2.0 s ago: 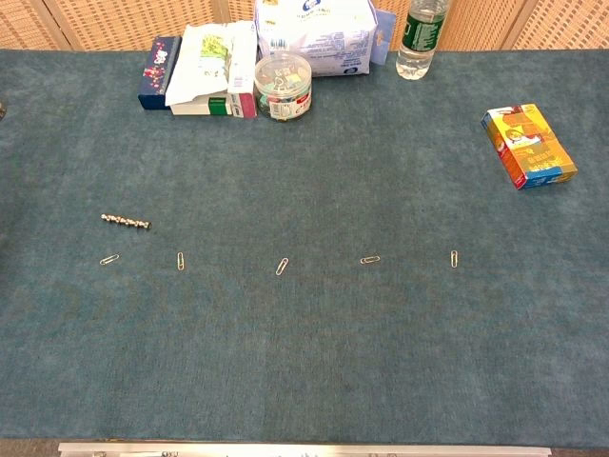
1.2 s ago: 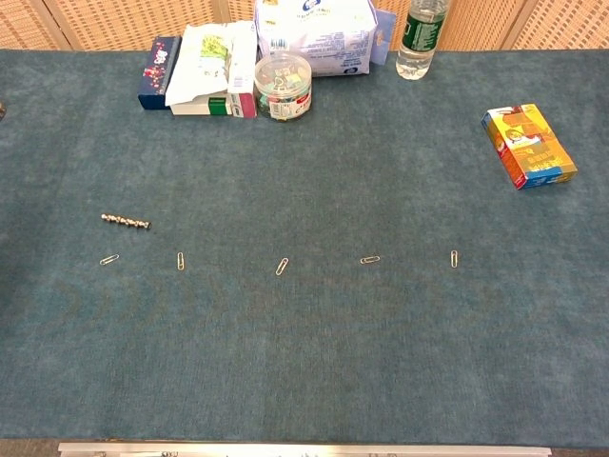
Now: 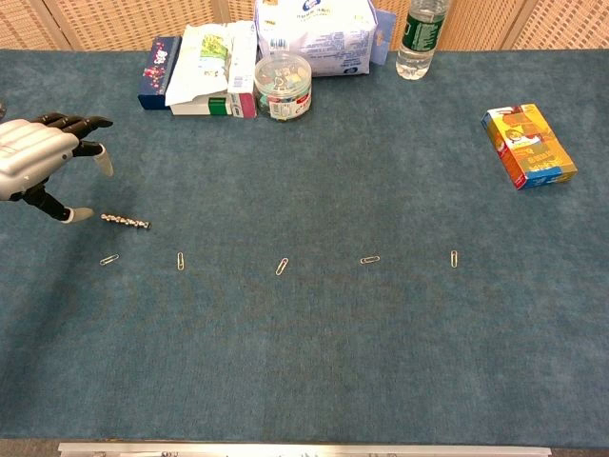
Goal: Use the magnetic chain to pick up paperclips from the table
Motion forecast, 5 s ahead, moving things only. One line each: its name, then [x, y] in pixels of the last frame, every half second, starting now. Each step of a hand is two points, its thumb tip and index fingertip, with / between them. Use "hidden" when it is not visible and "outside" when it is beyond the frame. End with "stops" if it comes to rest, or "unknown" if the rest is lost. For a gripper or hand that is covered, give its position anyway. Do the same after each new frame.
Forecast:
silver magnetic bead chain: [126, 222] [126, 222] [126, 222] [126, 222] [126, 222] [126, 222] [125, 220] [124, 219] [123, 218] [122, 212] [114, 212]
left robot hand: [91, 212]/[110, 174] [88, 223]/[105, 190] [98, 226]/[107, 201] [108, 224]/[111, 205] [110, 226]/[111, 208] [113, 226]/[113, 212] [116, 225]/[114, 215] [113, 225]/[112, 216] [110, 225]/[110, 215] [113, 222]/[108, 212] [104, 222]/[98, 211]

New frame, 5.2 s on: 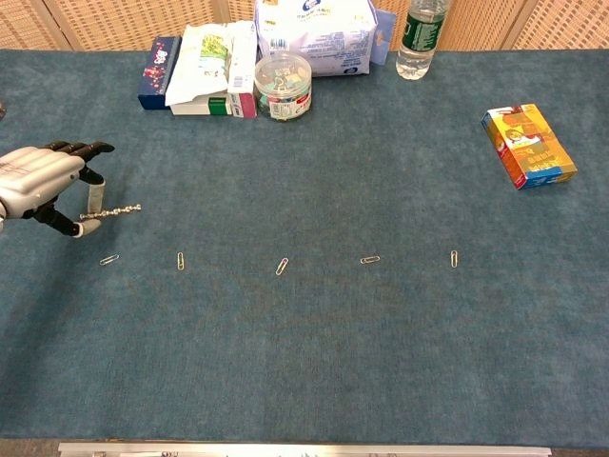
silver magnetic bead chain: [110, 212] [91, 233] [71, 250] [74, 256] [89, 257] [140, 259] [163, 256] [188, 221] [226, 205] [260, 196] [281, 189]
silver paperclip: [109, 259] [109, 259] [109, 259] [113, 258] [118, 255] [167, 260] [188, 258] [214, 223] [249, 210] [281, 204] [297, 201]
silver paperclip: [181, 261] [181, 261] [181, 261] [181, 261] [181, 261] [181, 261] [189, 263] [214, 229] [248, 214] [279, 207] [296, 203]
left robot hand: [99, 223]/[93, 211] [78, 243]/[73, 232] [58, 260]/[52, 249] [61, 266]/[55, 256] [76, 267]/[71, 256] [127, 268]/[123, 257] [149, 264]/[146, 253] [176, 228]/[171, 217] [215, 210]/[210, 201] [251, 200]/[246, 191] [274, 188]/[276, 169]

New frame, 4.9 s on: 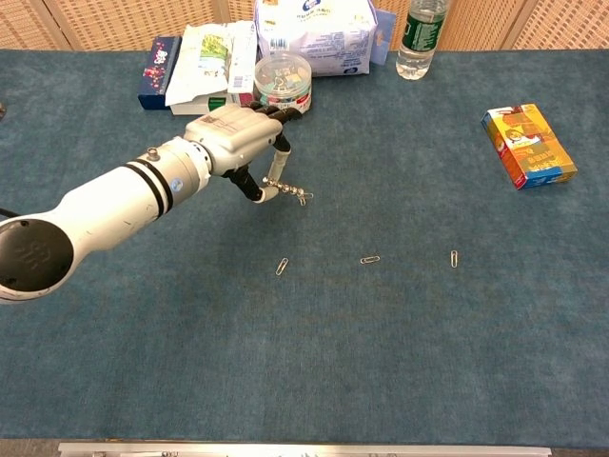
silver magnetic bead chain: [285, 188] [268, 197] stops
silver paperclip: [304, 196] [269, 218] stops
silver paperclip: [302, 199] [273, 218] stops
left robot hand: [277, 190]/[272, 181] [262, 177]/[293, 120] [177, 171]/[207, 115] [45, 195]/[57, 161] outside outside outside outside outside outside outside
right robot hand: outside outside outside outside outside outside [587, 127]/[566, 82] [483, 114]/[449, 82] [398, 97]/[365, 99] [339, 122]/[309, 130] [299, 144]/[272, 153]

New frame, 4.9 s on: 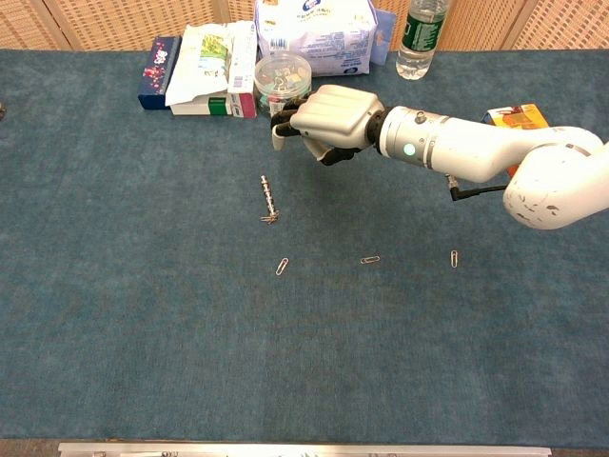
silver magnetic bead chain: [268, 197] [268, 197] [268, 197] [269, 197] [270, 197] [270, 197] [271, 197] [274, 199] [282, 202] [284, 202] [293, 204]
silver paperclip: [269, 218] [269, 218] [269, 218] [267, 217] [256, 214] [254, 213] [255, 214] [260, 216] [265, 219] [269, 220] [285, 224]
silver paperclip: [273, 218] [273, 218] [273, 218] [271, 218] [259, 216] [257, 216] [258, 216] [262, 218] [266, 220] [270, 221] [286, 225]
right robot hand: [305, 140]/[278, 149] [277, 159]/[252, 169] [271, 171]/[246, 182] [284, 173]/[262, 184] [306, 169]/[282, 180] [296, 168]/[272, 177] [285, 181]/[261, 191] [294, 187]/[271, 200] [313, 187]/[289, 199] [298, 190]/[275, 200] [309, 196]/[286, 209]

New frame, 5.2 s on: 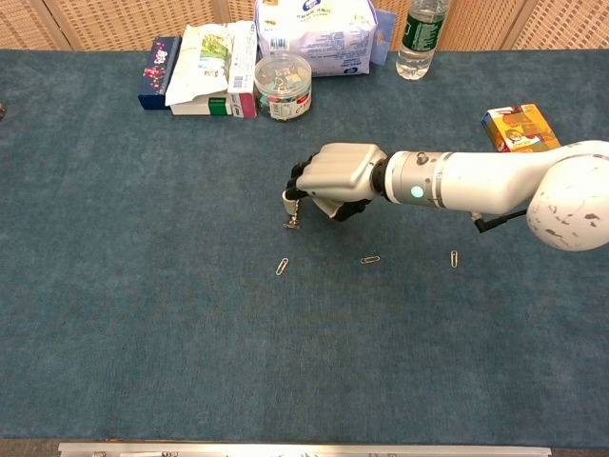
silver magnetic bead chain: [297, 205] [299, 205] [299, 205] [312, 208] [324, 211] stops
silver paperclip: [291, 226] [290, 226] [290, 226] [297, 227] [304, 228] stops
silver paperclip: [292, 227] [292, 227] [292, 227] [299, 228] [306, 228] stops
right robot hand: [314, 199]/[291, 212] [318, 188]/[294, 201] [309, 191]/[288, 205] [325, 193]/[304, 208] [339, 186]/[317, 201] [327, 161]/[304, 168] [330, 185]/[301, 165] [338, 197]/[317, 181] [344, 202]/[326, 189] [345, 205]/[331, 196] [347, 207]/[333, 198]

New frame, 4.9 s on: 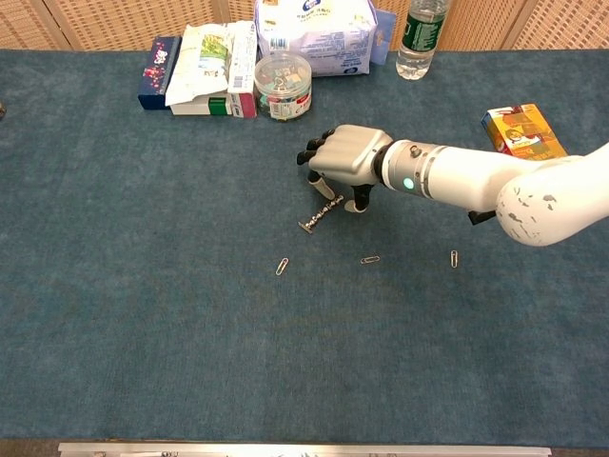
silver magnetic bead chain: [324, 211] [324, 211] [324, 212] [324, 212] [324, 212] [324, 212] [324, 209] [328, 208] [337, 209] [364, 220] [386, 225]
silver paperclip: [304, 228] [304, 227] [303, 226] [303, 226] [303, 226] [303, 226] [303, 225] [307, 226] [316, 230] [342, 241] [364, 245]
silver paperclip: [306, 228] [306, 228] [304, 227] [304, 227] [304, 227] [304, 227] [305, 226] [309, 227] [318, 231] [344, 243] [365, 248]
right robot hand: [345, 206]/[333, 198] [352, 211]/[333, 196] [347, 209]/[332, 197] [341, 208]/[329, 198] [340, 209]/[328, 200] [338, 209]/[329, 201] [337, 207]/[330, 199] [341, 203]/[335, 197] [350, 203]/[344, 196] [378, 213]/[372, 206] [401, 219]/[394, 211]

